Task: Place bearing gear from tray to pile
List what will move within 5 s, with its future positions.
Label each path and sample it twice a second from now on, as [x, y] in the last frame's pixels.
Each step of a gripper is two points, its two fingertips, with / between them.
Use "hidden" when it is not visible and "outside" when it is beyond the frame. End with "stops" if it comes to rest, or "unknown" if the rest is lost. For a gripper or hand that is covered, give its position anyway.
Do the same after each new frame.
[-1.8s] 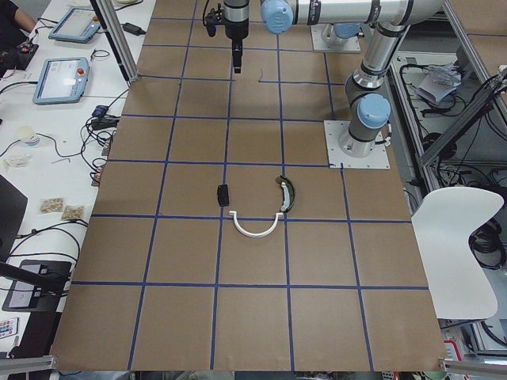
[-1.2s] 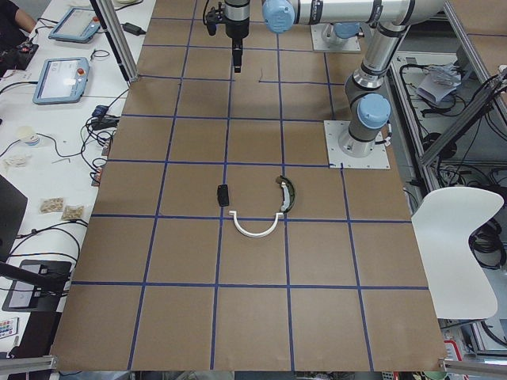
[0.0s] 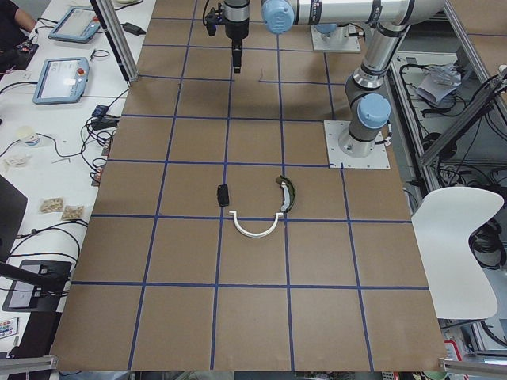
robot's right gripper: outside outside outside outside outside outside outside outside [228, 10]/[229, 8] [235, 57]/[235, 54] [245, 84]/[245, 81]

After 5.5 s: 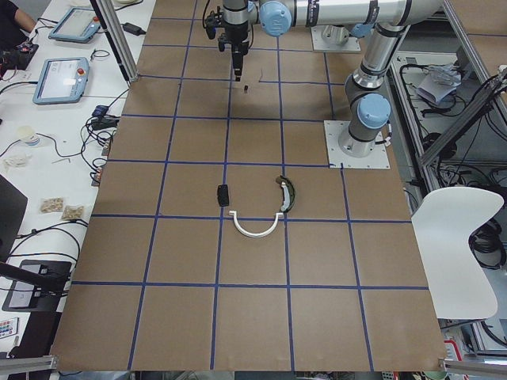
small black bearing gear: [246, 88] [246, 88] [246, 88] [246, 88] [246, 88] [246, 88] [246, 88] [243, 87] [237, 85] [231, 102] [223, 139]
robot's left gripper: [238, 75]/[238, 59] [237, 83]/[237, 68] [236, 79]/[244, 65] [235, 82]/[247, 71] [234, 92]/[248, 83] [238, 92]/[251, 83] [241, 91]/[252, 84] [245, 90]/[249, 88] [241, 86]/[244, 85] [220, 101]/[222, 99] [217, 141]/[218, 139]
robot's right gripper: [239, 82]/[239, 73] [229, 36]/[228, 26] outside outside outside outside outside outside outside outside [220, 15]/[221, 13]

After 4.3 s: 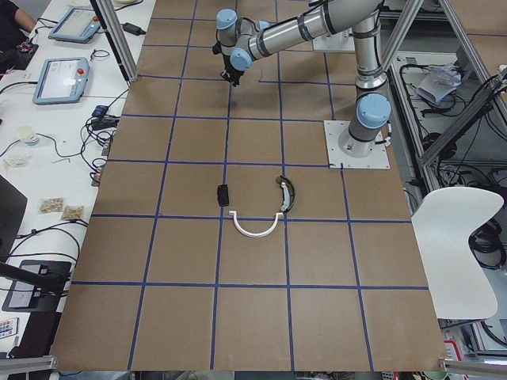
small black bearing gear: [234, 84] [227, 121] [221, 158] [236, 189] [241, 193] [247, 196] [251, 198] stops
small black bearing gear: hidden hidden [224, 36] [239, 88] [239, 91] [239, 93] [239, 94] hidden hidden hidden [239, 94]
robot's left gripper: [232, 89]/[234, 87] [216, 120]/[217, 118] [223, 163]/[224, 160] [240, 191]/[240, 188] [248, 195]/[248, 192] [253, 195]/[253, 190] [254, 197]/[256, 177] [234, 164]/[236, 145] [221, 118]/[225, 102] [226, 94]/[229, 81] [231, 92]/[235, 79]
robot's right gripper: outside outside [224, 41]/[226, 38] [240, 90]/[242, 87] [238, 85]/[242, 79] [225, 35]/[229, 25] outside outside outside outside outside

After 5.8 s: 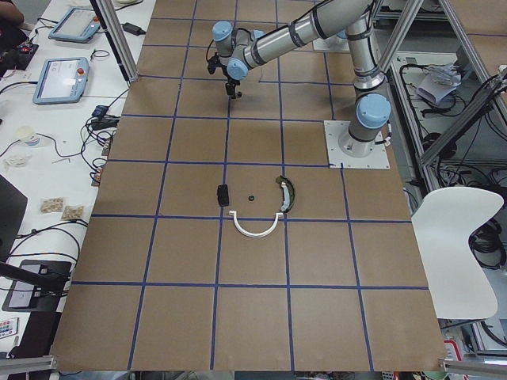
small black bearing gear: [239, 94] [239, 94] [239, 94] [239, 94] [228, 100] [224, 123] [228, 157] [236, 175] [244, 186] [247, 189] [247, 190]
robot's left gripper: [235, 99]/[239, 87] [237, 100]/[240, 90] [239, 100]/[242, 92] [241, 97]/[242, 94] [231, 98]/[232, 94] [218, 123]/[217, 119] [228, 165]/[227, 160] [246, 186]/[246, 181] [250, 189]/[249, 184] stops

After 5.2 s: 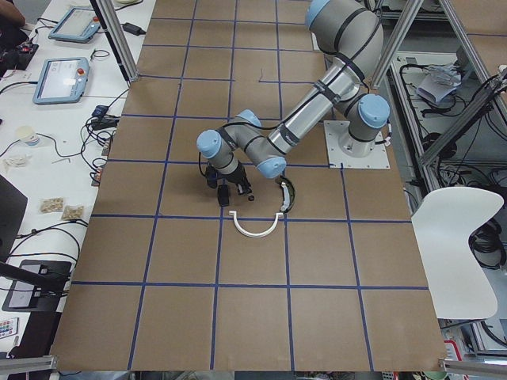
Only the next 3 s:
robot's left gripper: [250, 192]/[249, 187] [251, 195]/[248, 183] [240, 190]/[238, 171] [213, 143]/[216, 125] [220, 93]/[222, 76] [233, 76]/[235, 59] [237, 79]/[239, 63]

